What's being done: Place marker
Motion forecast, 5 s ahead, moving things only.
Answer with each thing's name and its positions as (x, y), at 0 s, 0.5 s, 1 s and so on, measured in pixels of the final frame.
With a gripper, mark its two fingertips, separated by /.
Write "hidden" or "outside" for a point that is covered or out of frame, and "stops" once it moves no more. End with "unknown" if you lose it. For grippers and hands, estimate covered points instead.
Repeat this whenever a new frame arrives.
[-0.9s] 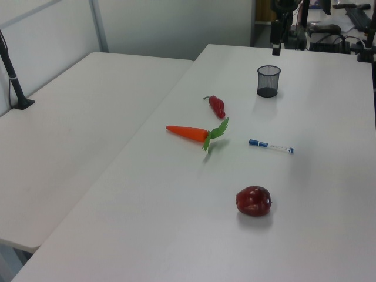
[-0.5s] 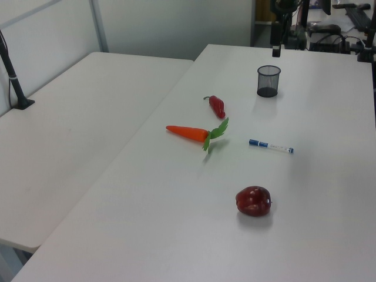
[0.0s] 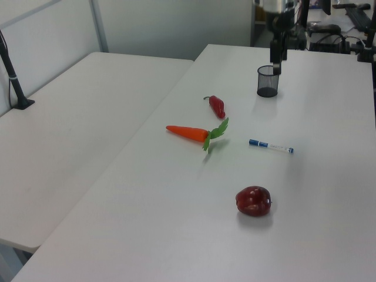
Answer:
blue and white marker: (271, 146) (271, 146) (271, 146) (271, 146) (271, 147) (270, 148) (270, 142) (268, 113) (267, 77) (265, 48) (261, 45)
gripper: (282, 62)/(277, 75) (278, 93)/(273, 107) (268, 118)/(264, 133) (263, 135)/(260, 147) (262, 142)/(261, 147) (260, 145)/(259, 148) (260, 142)/(258, 145) (258, 112)/(256, 115) (257, 72)/(255, 74) (259, 40)/(256, 41) (257, 38)/(254, 39)

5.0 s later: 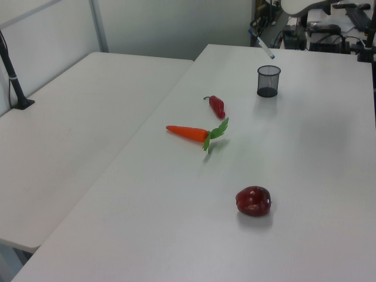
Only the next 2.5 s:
blue and white marker: (261, 44) (261, 56) (263, 63) (267, 74) stops
gripper: (257, 37)/(254, 39) (257, 50)/(254, 52) (258, 54)/(255, 57) (264, 49)/(250, 57) (252, 45)/(239, 55) (261, 47)/(252, 60)

